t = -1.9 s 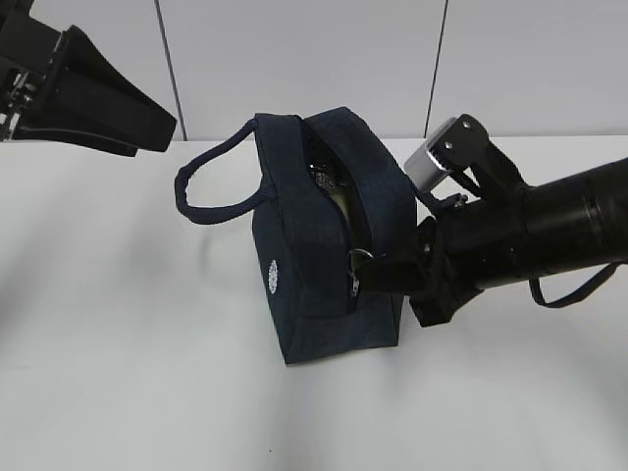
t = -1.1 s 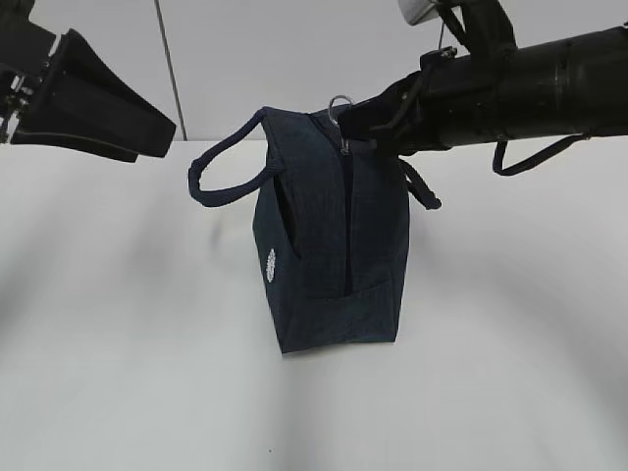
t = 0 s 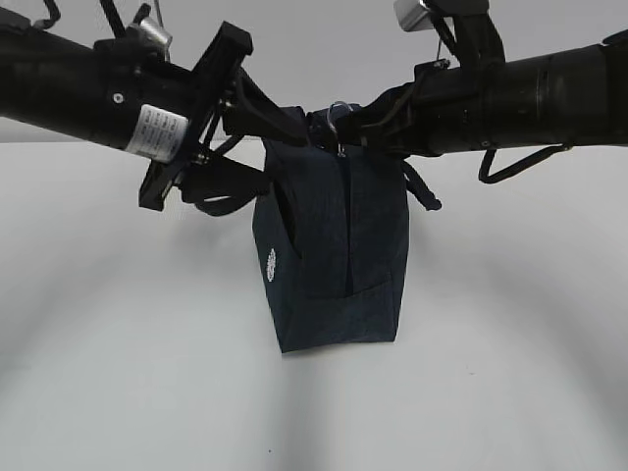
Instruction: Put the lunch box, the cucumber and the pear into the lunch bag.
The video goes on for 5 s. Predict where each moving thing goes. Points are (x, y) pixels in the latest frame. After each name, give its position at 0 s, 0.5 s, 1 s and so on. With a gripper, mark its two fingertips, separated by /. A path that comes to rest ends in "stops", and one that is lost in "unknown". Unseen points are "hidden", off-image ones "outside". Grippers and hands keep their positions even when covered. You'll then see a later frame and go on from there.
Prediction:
dark blue lunch bag: (330, 226) (330, 226) (328, 229) (325, 237) (322, 242) (318, 246) stops
robot's left gripper: (280, 183)/(308, 144) (296, 204)/(322, 169) (306, 191)/(307, 190) (291, 234)/(292, 234) (281, 246)/(282, 245) (280, 250)/(281, 250) (272, 265)/(287, 256) (241, 127)/(282, 81) (228, 133)/(260, 105) (248, 145)/(276, 120) (278, 143)/(280, 142)
robot's right gripper: (333, 132)/(333, 132) (333, 132)/(333, 132) (331, 133)/(331, 133) (310, 116)/(310, 116) (287, 96)/(287, 96) (291, 103)/(291, 103) stops

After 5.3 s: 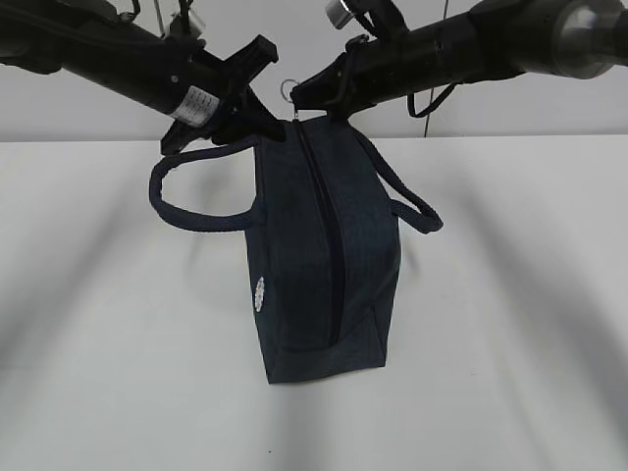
dark blue lunch bag: (319, 247) (313, 231) (308, 226) (295, 234) (290, 236) stops
robot's left gripper: (288, 140)/(289, 139) (282, 111)/(283, 110) (280, 105)/(281, 104) (241, 103)/(270, 89) (198, 126)/(242, 108) (90, 112)/(144, 109) (17, 133)/(77, 129) outside outside stops
robot's right gripper: (291, 101)/(291, 101) (294, 105)/(294, 105) (302, 118)/(302, 118) (295, 105)/(308, 91) (327, 63)/(350, 59) (378, 104)/(409, 108) (410, 115)/(442, 119) (493, 126)/(532, 130) outside outside outside

